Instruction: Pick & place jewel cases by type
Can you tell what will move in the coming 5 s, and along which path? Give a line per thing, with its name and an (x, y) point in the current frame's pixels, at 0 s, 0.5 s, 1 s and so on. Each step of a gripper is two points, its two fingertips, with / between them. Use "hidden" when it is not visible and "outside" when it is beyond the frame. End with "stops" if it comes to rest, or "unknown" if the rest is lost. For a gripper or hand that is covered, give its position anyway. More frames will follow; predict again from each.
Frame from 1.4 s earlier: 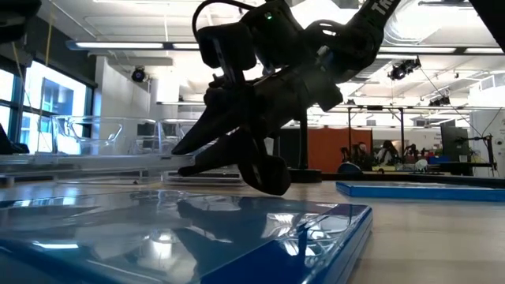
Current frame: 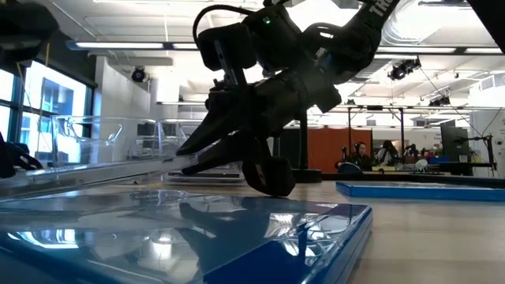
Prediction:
clear jewel case: (91, 175) (91, 176) (91, 176) (89, 172) (86, 161) (83, 154) (82, 161) (79, 156) (72, 134) (99, 68) (171, 51)
robot's left gripper: (22, 147)/outside (25, 156)/outside (19, 159)/outside (44, 148)/outside (58, 114)/outside (46, 96)/outside (19, 104)/outside (6, 80)/outside outside outside (3, 42)/outside
robot's right gripper: (184, 157)/(187, 163) (185, 158)/(187, 164) (185, 160)/(188, 165) (185, 160)/(188, 166) (183, 156)/(185, 161) (179, 146)/(181, 151) (179, 146)/(180, 149) (172, 135)/(173, 137) (161, 117)/(161, 118) (177, 57)/(177, 57) (222, 40)/(222, 40)

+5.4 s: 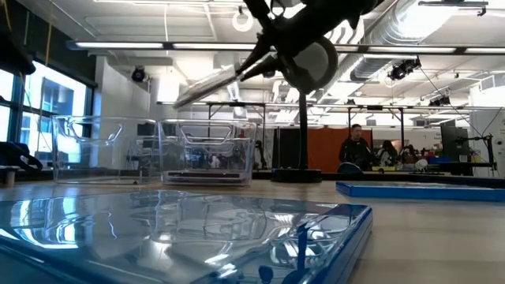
clear jewel case: (207, 86) (212, 108) (215, 123) (215, 139) (211, 156) (206, 168) stops
robot's left gripper: (33, 56)/(2, 79) (43, 65)/(8, 89) (43, 66)/(8, 90) (43, 65)/(8, 90) (42, 66)/(7, 90) (39, 68)/(3, 92) (29, 82)/outside (51, 130)/(29, 138) (23, 148)/outside (21, 189)/(10, 176) (79, 172)/(85, 142)
robot's right gripper: (238, 75)/(238, 76) (245, 95)/(245, 96) (236, 106)/(236, 106) (245, 119)/(247, 120) (235, 116)/(238, 119) (234, 113)/(241, 122) (235, 48)/(240, 60) (337, 32)/(337, 39) (471, 154)/(470, 154) (430, 261)/(430, 260) outside

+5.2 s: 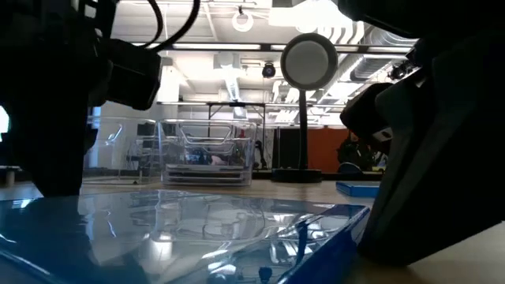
blue plastic disc case: (168, 235) (172, 236) (187, 224) (201, 213) (214, 214) (188, 226) (197, 230) (197, 227) (197, 223) (242, 174) (364, 206)
blue plastic disc case: (425, 191) (425, 191) (425, 191) (425, 191) (425, 191) (425, 191) (425, 191) (425, 191) (425, 191) (430, 191) (445, 189)
robot's left gripper: (69, 191)/(75, 162) (72, 190)/(70, 154) (89, 138)/(75, 88) (139, 140)/(134, 108) (145, 153)/(142, 124) (92, 194)/(73, 162) (90, 200)/(30, 192) (73, 202)/(37, 174) (47, 136)/(45, 44) (117, 120)/(88, 37) (248, 131)/(255, 96)
robot's right gripper: outside outside outside (340, 266)/(340, 266) (343, 248)/(343, 248) (337, 245)/(337, 245) (347, 257)/(347, 257) (342, 251)/(342, 251) (343, 247)/(343, 247) (316, 216)/(316, 216) (312, 165)/(312, 165)

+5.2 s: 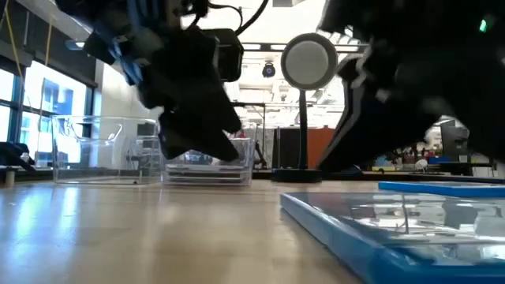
blue plastic disc case: (422, 232) (422, 232) (422, 232) (416, 233) (389, 238) (383, 239) (414, 225) (437, 208) (469, 185) (487, 175) (486, 187)
robot's left gripper: (241, 130)/(245, 98) (217, 120)/(210, 94) (267, 162)/(266, 153) (276, 196)/(284, 185) (193, 218)/(208, 175) (266, 197)/(279, 167) (305, 178)/(318, 151) (360, 136)/(378, 114) (426, 147)/(452, 118) (472, 130)/outside (470, 142)/outside
robot's right gripper: (322, 163)/(322, 163) (481, 51)/(481, 51) outside outside outside (485, 236)/(485, 236) (469, 191)/(469, 191) outside outside outside outside

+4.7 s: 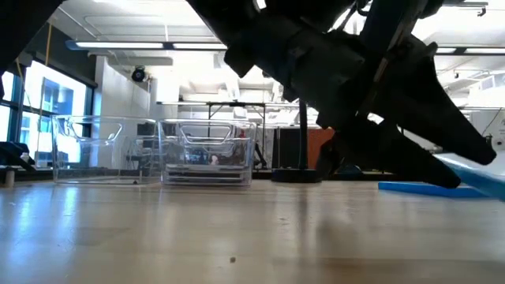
blue plastic disc case: (488, 175) (485, 195) (483, 207) stops
robot's left gripper: (476, 138)/outside (460, 152)/(494, 124) (453, 159)/(483, 135) (455, 158)/(484, 134) (458, 158)/(490, 125) (462, 155)/(494, 120) (466, 151)/(498, 116) (461, 154)/(489, 119) (447, 164)/(471, 130) (435, 174)/(458, 144) (487, 188)/outside

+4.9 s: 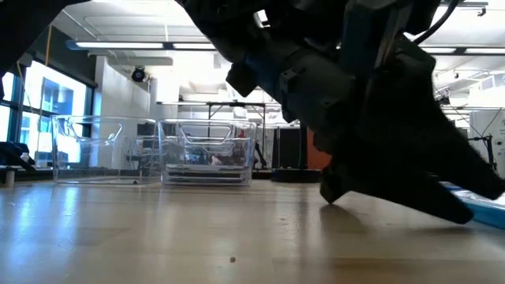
blue plastic disc case: (483, 207) (483, 207) (478, 207) (477, 213) (483, 217) (497, 197) hidden hidden hidden hidden hidden
robot's left gripper: (487, 185)/outside (497, 182)/outside outside (464, 254)/outside (495, 265)/outside outside outside outside outside outside outside

